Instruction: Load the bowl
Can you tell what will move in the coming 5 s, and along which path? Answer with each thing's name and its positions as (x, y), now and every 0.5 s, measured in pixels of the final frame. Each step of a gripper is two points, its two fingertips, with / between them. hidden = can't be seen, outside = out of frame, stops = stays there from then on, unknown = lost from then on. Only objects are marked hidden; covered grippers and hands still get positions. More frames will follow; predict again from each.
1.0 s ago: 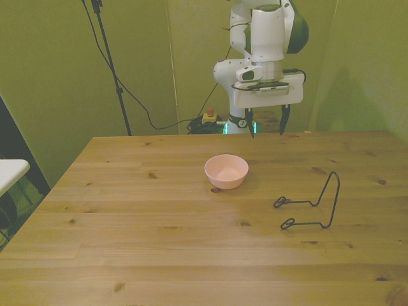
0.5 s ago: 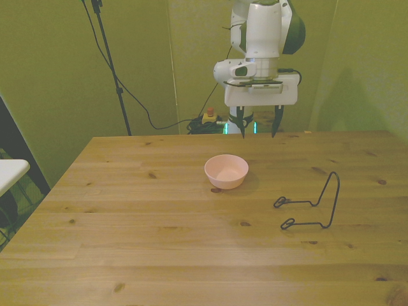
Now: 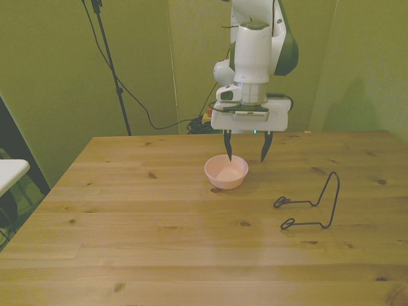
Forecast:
pink bowl: (226, 171) (226, 171) (226, 171) (223, 172) (224, 171) (245, 157) (271, 162) (297, 179) (307, 183) (308, 188) (310, 192)
robot gripper: (231, 162)/(261, 163) (228, 178)/(258, 180) (232, 178)/(249, 180) (236, 178)/(245, 182) (240, 168)/(245, 175) (261, 147)/(269, 154) (284, 147)/(295, 152) (308, 162)/(318, 163) (316, 166)/(326, 166) (316, 170)/(326, 170) (316, 173)/(327, 173)

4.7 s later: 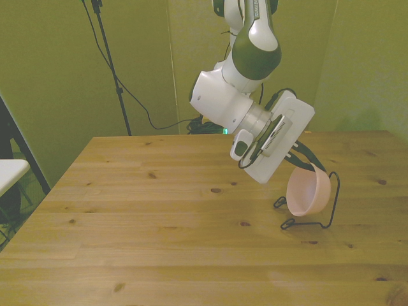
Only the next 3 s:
pink bowl: (309, 190) (310, 193) (312, 196) (315, 199) (316, 198) (313, 197) (311, 197)
robot gripper: (316, 171)/(326, 171) (317, 174)/(327, 174) (318, 177)/(329, 177) (321, 179)/(332, 179) (322, 179)/(333, 179) (320, 178)/(330, 178) (319, 180)/(329, 169)

